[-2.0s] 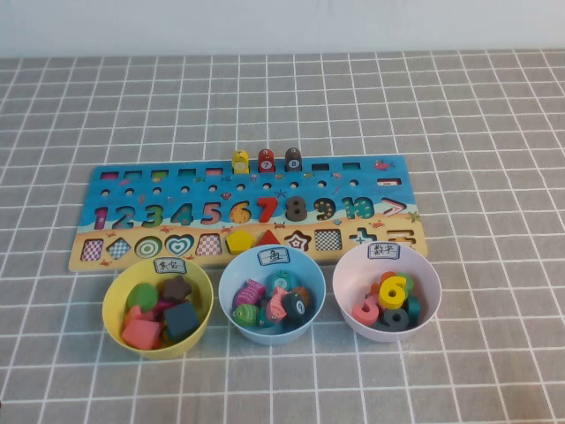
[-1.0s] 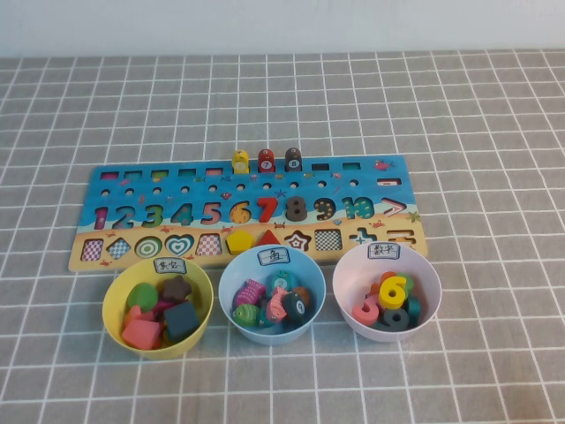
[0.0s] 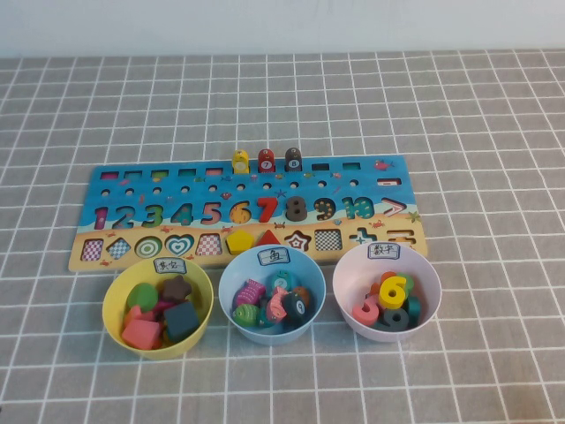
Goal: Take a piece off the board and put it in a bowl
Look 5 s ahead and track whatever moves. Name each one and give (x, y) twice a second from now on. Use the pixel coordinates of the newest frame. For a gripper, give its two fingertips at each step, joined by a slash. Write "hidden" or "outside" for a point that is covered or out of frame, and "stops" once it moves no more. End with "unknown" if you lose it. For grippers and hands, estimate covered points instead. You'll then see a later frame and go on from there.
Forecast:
robot's left gripper: outside (18, 258)/(18, 258) (158, 162)/(158, 162) (222, 128)/(222, 128) (224, 134)/(234, 135) (219, 138)/(244, 138) (224, 141)/(248, 141) (222, 143)/(246, 144) (228, 151)/(251, 152) (232, 158)/(255, 159) (233, 159)/(252, 160)

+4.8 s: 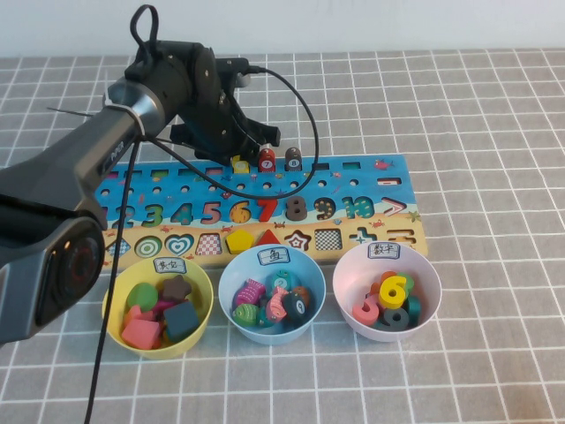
robot's left gripper: (231, 159)/(254, 160) (234, 160)/(250, 160) (235, 161)/(249, 161) (234, 156)/(248, 157) (220, 151)/(235, 152) (205, 100)/(221, 104) (177, 142)/(196, 149) (135, 258)/(155, 265) (214, 328)/(232, 337) (237, 320)/(255, 326) (265, 320)/(283, 326)

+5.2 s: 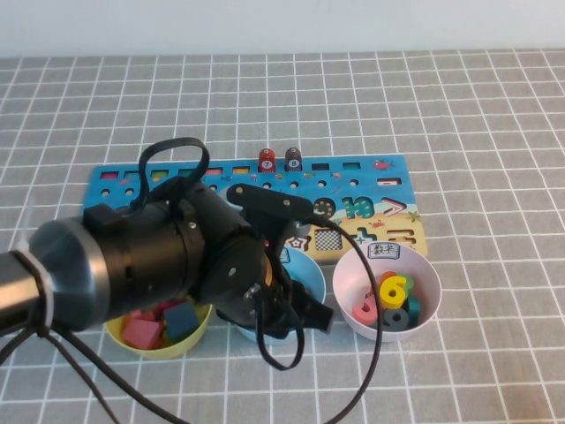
robot's left gripper: (265, 312)/(283, 318) (253, 294)/(271, 299) (252, 297)/(269, 302) (248, 293)/(265, 298) (242, 284)/(282, 297) (214, 286)/(230, 292) (158, 338)/(158, 339) (134, 352)/(134, 352) (131, 326)/(131, 326) outside outside

